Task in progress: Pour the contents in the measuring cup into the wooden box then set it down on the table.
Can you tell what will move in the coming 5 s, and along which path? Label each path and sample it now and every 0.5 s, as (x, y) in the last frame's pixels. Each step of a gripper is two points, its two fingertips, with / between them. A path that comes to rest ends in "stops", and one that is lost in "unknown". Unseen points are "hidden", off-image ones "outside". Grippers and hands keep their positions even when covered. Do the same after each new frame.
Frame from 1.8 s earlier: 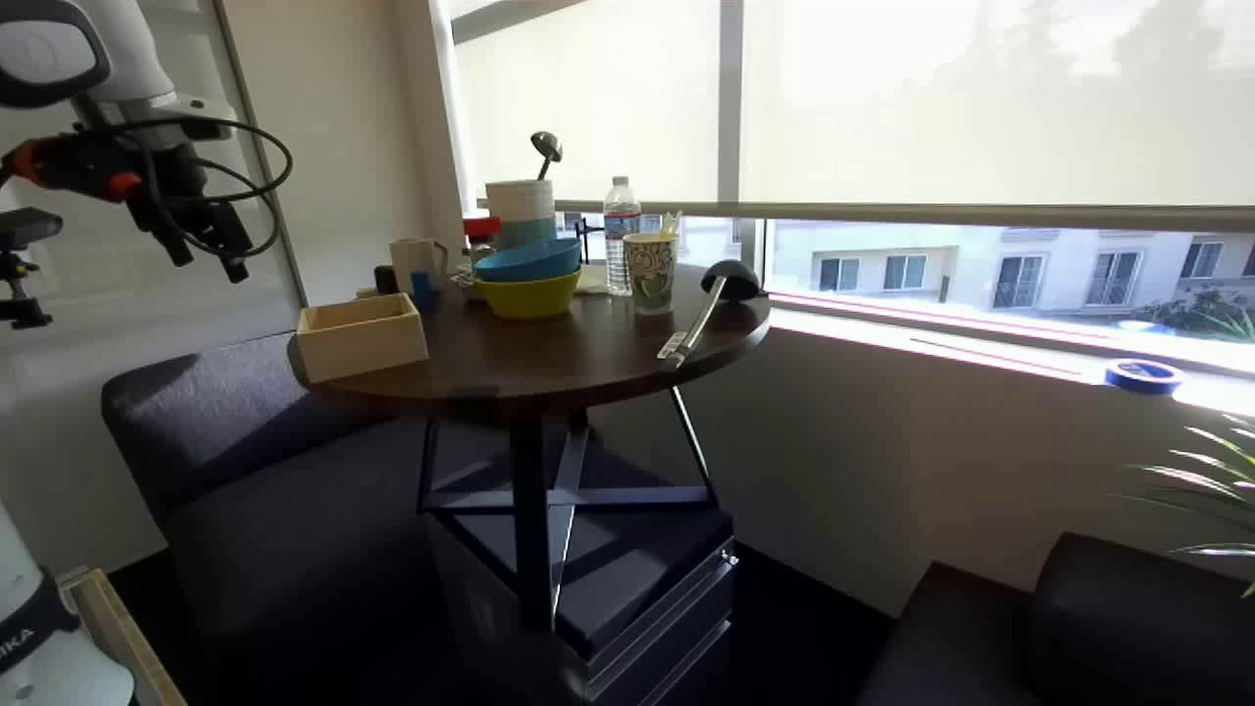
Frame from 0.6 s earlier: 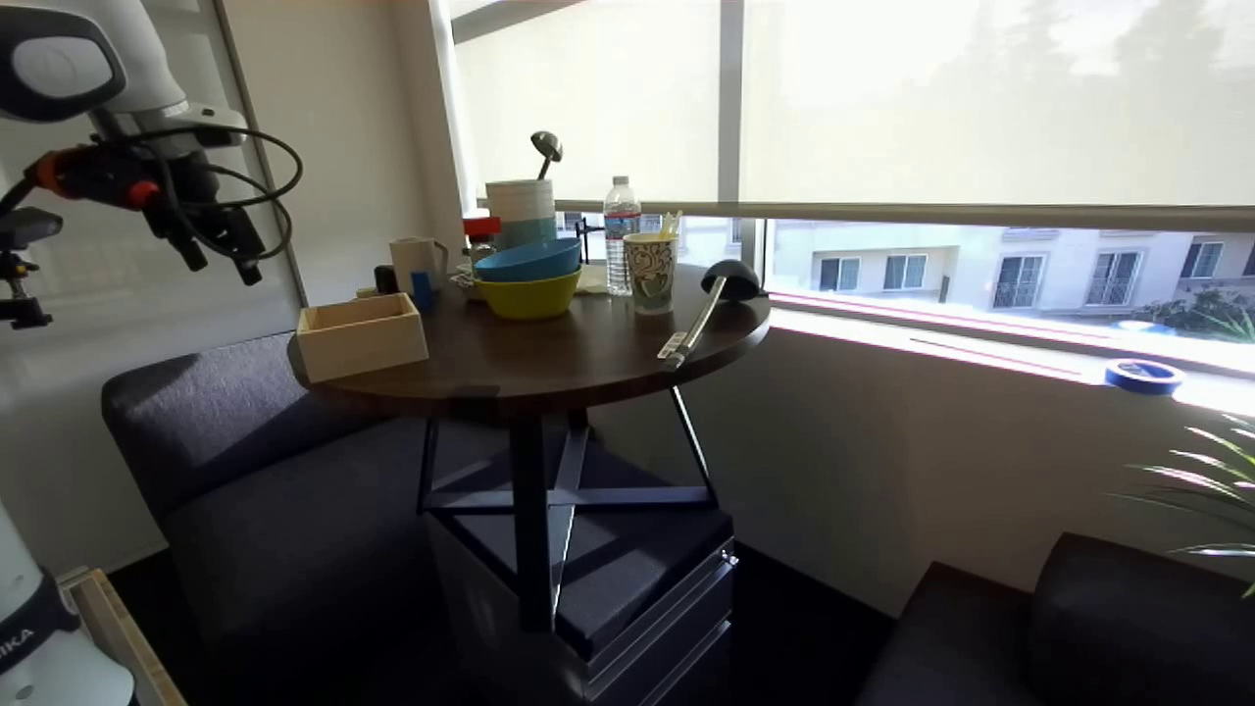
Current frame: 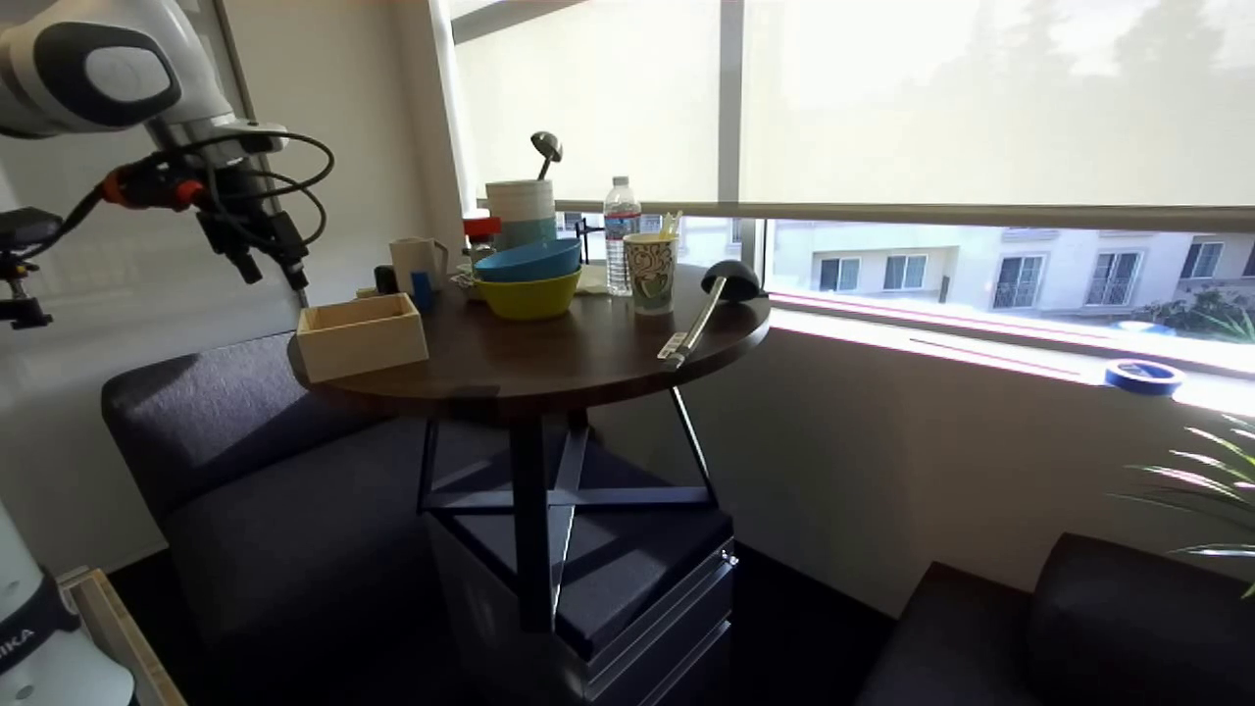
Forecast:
blue measuring cup: (353, 306) (353, 306) (353, 306) (353, 306) (353, 306) (353, 306) (353, 306) (353, 306) (353, 306) (351, 285) (335, 249)
gripper: (299, 285)/(257, 279) (324, 295)/(284, 288) (350, 295)/(312, 289) (378, 296)/(341, 292) (395, 304)/(358, 299) (397, 309)/(372, 306) (401, 307)/(365, 302) (396, 312)/(364, 307) (391, 315)/(366, 311) (384, 289)/(359, 286) (366, 243)/(340, 246)

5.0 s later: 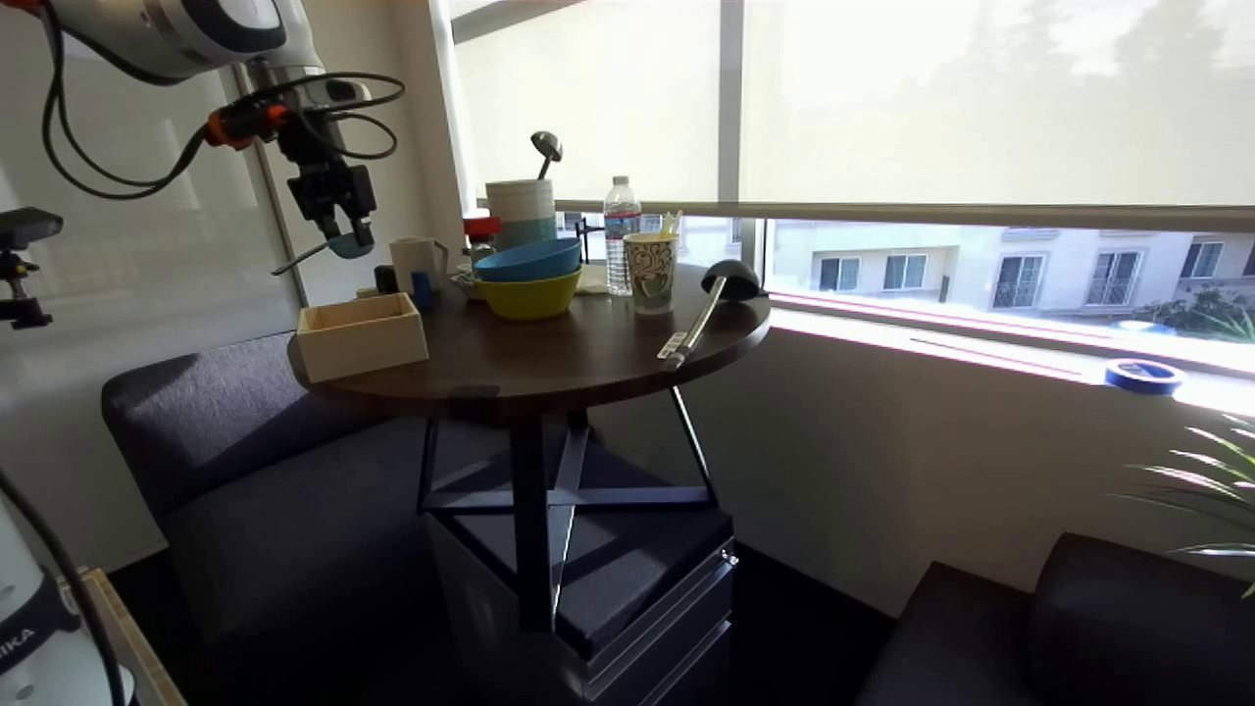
blue measuring cup: (335, 249) (324, 238) (335, 247) (335, 252) (334, 258) (334, 262) (337, 254) (343, 252) (358, 266) (352, 229) (345, 191)
gripper: (366, 243)/(340, 246) (356, 232)/(329, 243) (369, 241)/(338, 255) (371, 245)/(340, 260) (369, 251)/(336, 274) (370, 250)/(338, 278) (372, 240)/(343, 275) (374, 236)/(346, 272) (387, 256)/(361, 290) (399, 254)/(373, 287) (395, 213)/(367, 248)

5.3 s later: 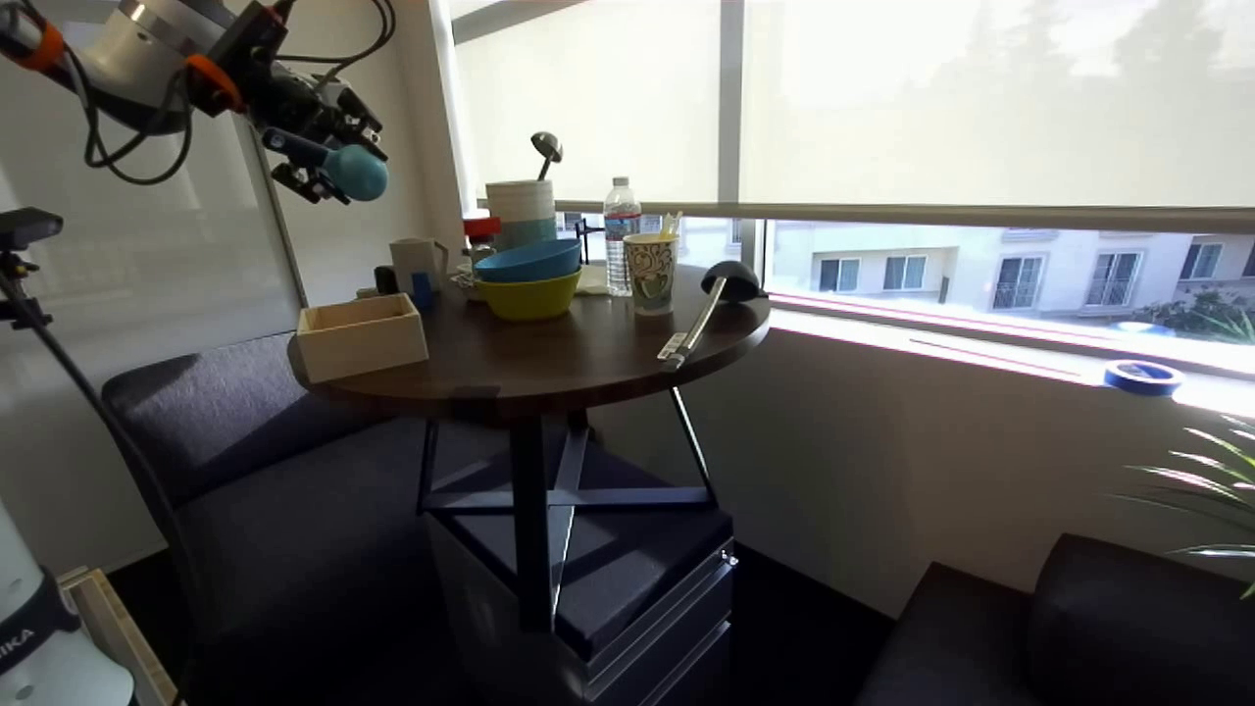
blue measuring cup: (341, 167) (341, 174) (341, 182) (339, 189) (339, 208) (344, 216) (347, 197) (340, 179) (340, 166) (343, 155) (344, 140)
gripper: (379, 154)/(347, 194) (371, 168)/(335, 205) (374, 171)/(340, 208) (377, 179)/(342, 215) (370, 192)/(336, 228) (389, 217)/(361, 252) (382, 185)/(352, 220) (375, 167)/(344, 202) (371, 160)/(338, 193) (379, 146)/(347, 176) (380, 136)/(347, 164)

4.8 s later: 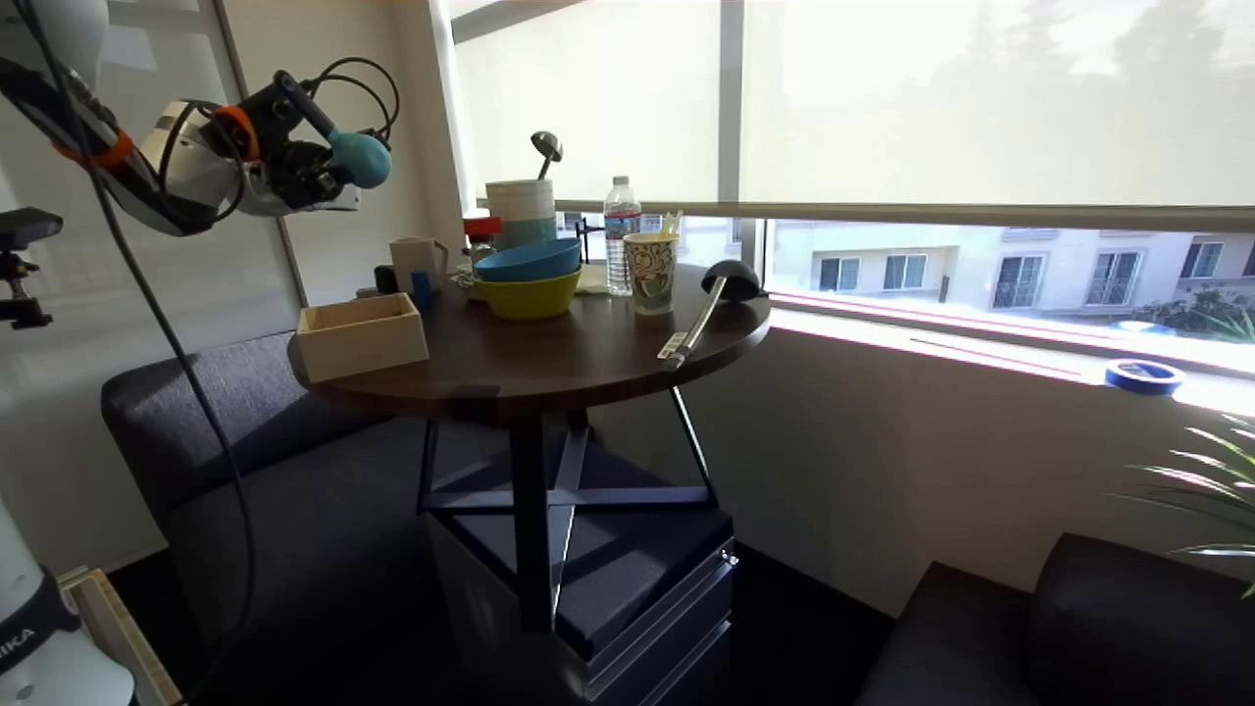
blue measuring cup: (345, 147) (343, 129) (340, 117) (327, 112) (302, 119) (285, 144) (299, 180) (308, 197) (333, 212) (368, 239) (404, 273)
gripper: (381, 142)/(348, 170) (378, 126)/(345, 150) (374, 115)/(336, 136) (369, 107)/(329, 138) (343, 112)/(308, 155) (328, 123)/(300, 172) (340, 161)/(317, 206) (350, 181)/(329, 221) (365, 189)/(345, 228) (411, 239)/(393, 263) (439, 263)/(423, 281)

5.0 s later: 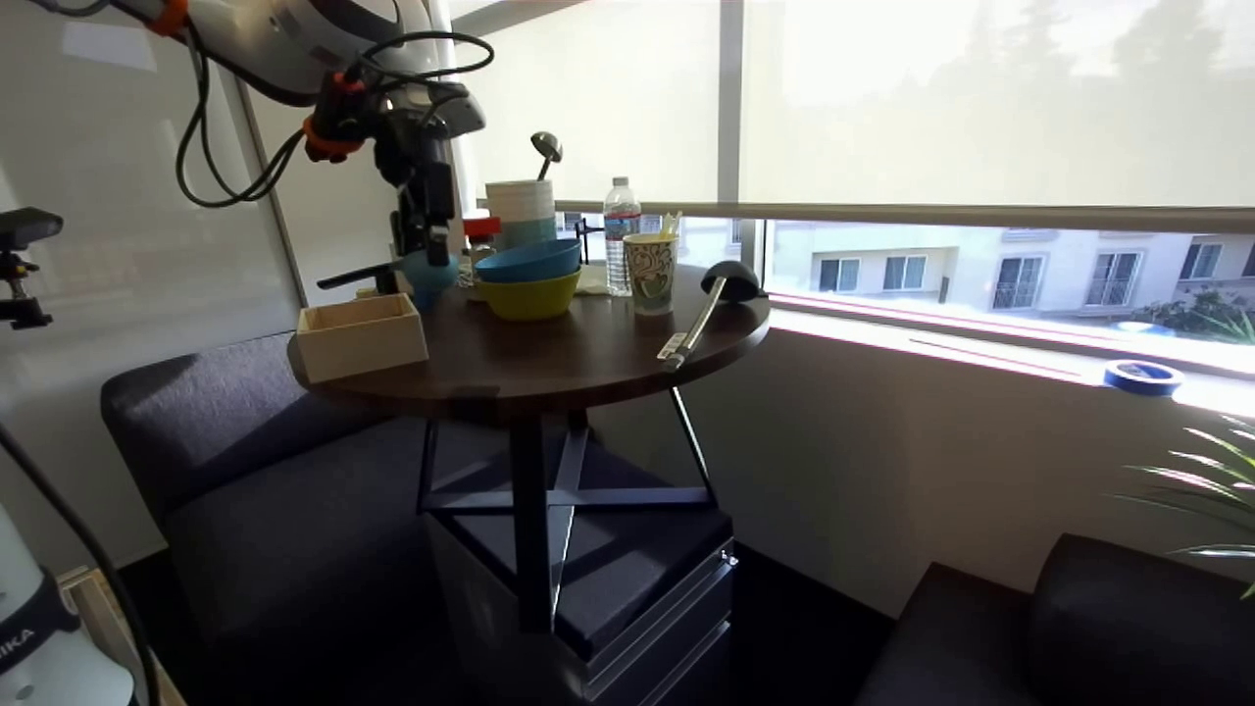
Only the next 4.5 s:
blue measuring cup: (404, 273) (423, 276) (467, 298) (481, 322) (486, 329) (491, 337) stops
gripper: (439, 263)/(423, 281) (457, 267)/(438, 284) (498, 300)/(471, 302) (515, 325)/(484, 323) (528, 341)/(494, 337) (530, 344)/(495, 339) (541, 336)/(490, 329) (539, 292)/(488, 289) (495, 243)/(443, 236) (457, 211)/(406, 204)

